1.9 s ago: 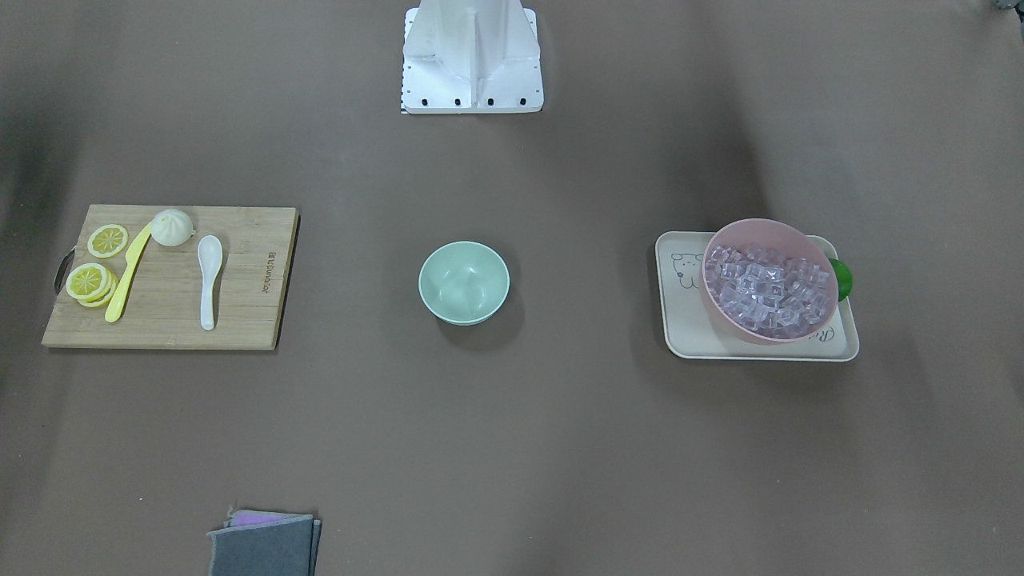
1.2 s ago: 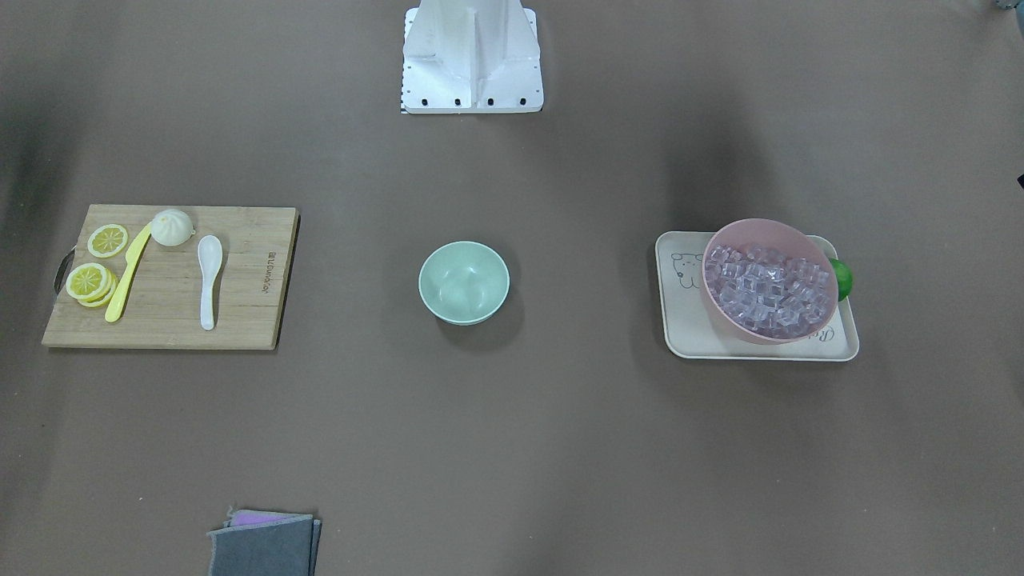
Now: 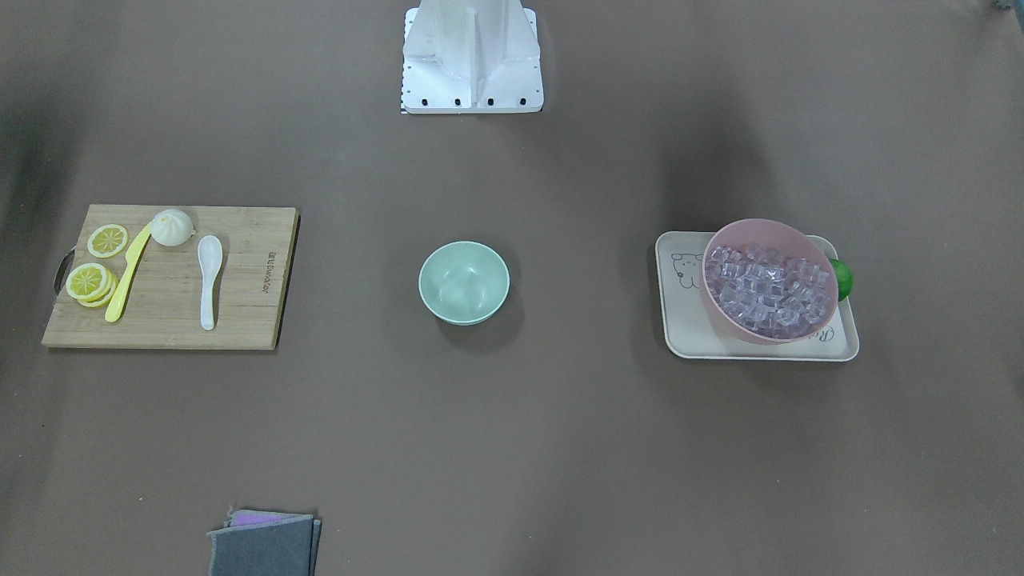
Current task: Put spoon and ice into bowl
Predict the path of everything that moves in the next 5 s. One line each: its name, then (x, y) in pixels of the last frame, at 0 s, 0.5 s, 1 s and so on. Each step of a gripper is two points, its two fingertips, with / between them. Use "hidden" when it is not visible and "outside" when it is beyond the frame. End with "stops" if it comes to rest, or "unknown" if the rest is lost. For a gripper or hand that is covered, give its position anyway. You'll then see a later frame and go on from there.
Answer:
white spoon: (208, 278) (208, 278) (208, 278) (208, 278) (208, 278) (209, 278) (211, 278) (263, 276) (348, 277) (412, 290) (454, 299)
robot's left gripper: outside outside outside outside/(1022, 185) outside/(1022, 188) outside/(1021, 190) (1020, 226)/(964, 227) (930, 268)/(882, 273) (858, 278)/(811, 284) (810, 274)/(767, 276) (786, 267)/(745, 268)
robot's right gripper: outside outside (31, 272)/outside (170, 287)/(107, 298) (233, 282)/(177, 292) (231, 289)/(182, 296) (217, 293)/(206, 295) (254, 291)/(243, 292) (365, 291)/(354, 291) (442, 306)/(431, 305) (460, 313)/(450, 311)

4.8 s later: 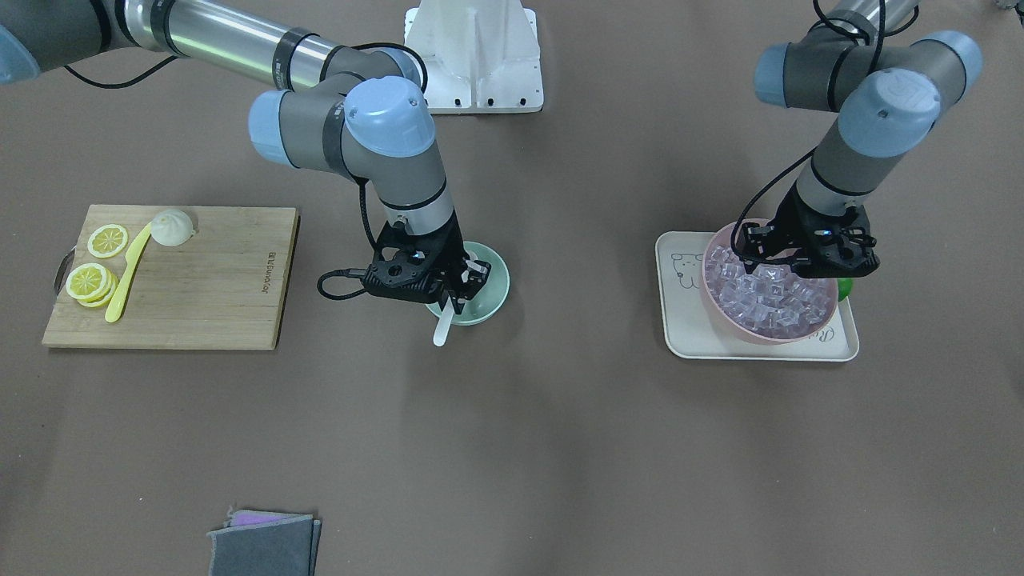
clear ice cube: (776, 278) (776, 278) (776, 278) (776, 278) (776, 278) (715, 275) (612, 269) (514, 276) (492, 283) (480, 286) (480, 286)
robot's left gripper: (791, 269)/(749, 270) (779, 266)/(739, 266) (779, 267)/(743, 267) (784, 271)/(759, 271) (785, 276)/(769, 276) (758, 273)/(742, 273) (654, 260)/(637, 260) (518, 277)/(502, 277) (499, 280)/(469, 279) (609, 281)/(550, 277) (824, 293)/(757, 281)
robot's right gripper: (456, 311)/(445, 309) (463, 314)/(451, 313) (490, 303)/(437, 298) (483, 294)/(424, 290) (462, 283)/(405, 279) (345, 241)/(282, 242) (182, 217)/(109, 222) (66, 214)/outside (28, 204)/outside (7, 205)/outside outside

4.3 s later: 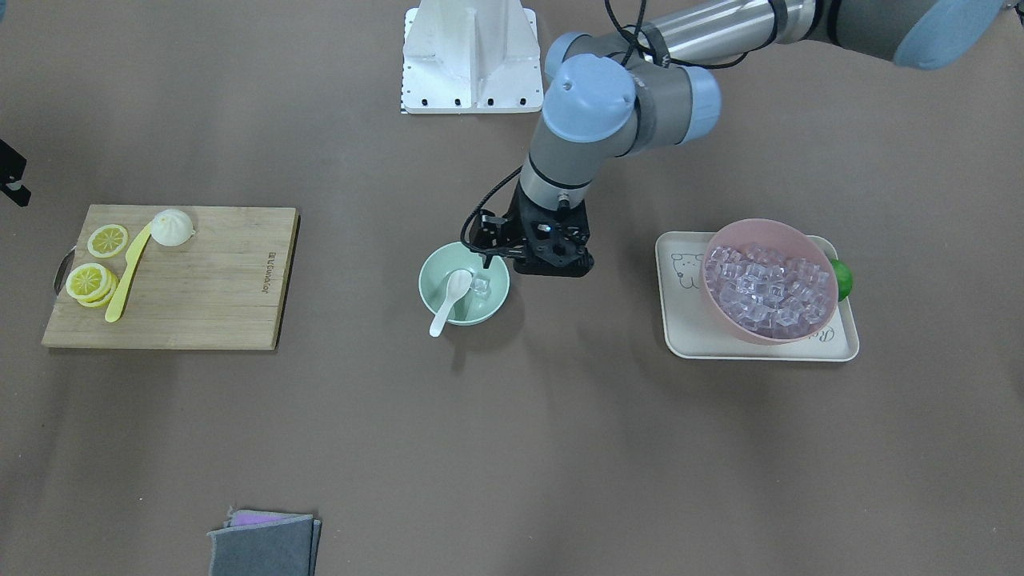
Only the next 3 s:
robot's left gripper: (543, 271)/(490, 268) (713, 291)/(651, 283) (939, 282)/(869, 267) outside/(986, 242) outside/(1015, 240) outside/(1006, 227) outside/(1004, 225)
robot's right gripper: (19, 203)/outside outside outside outside stops

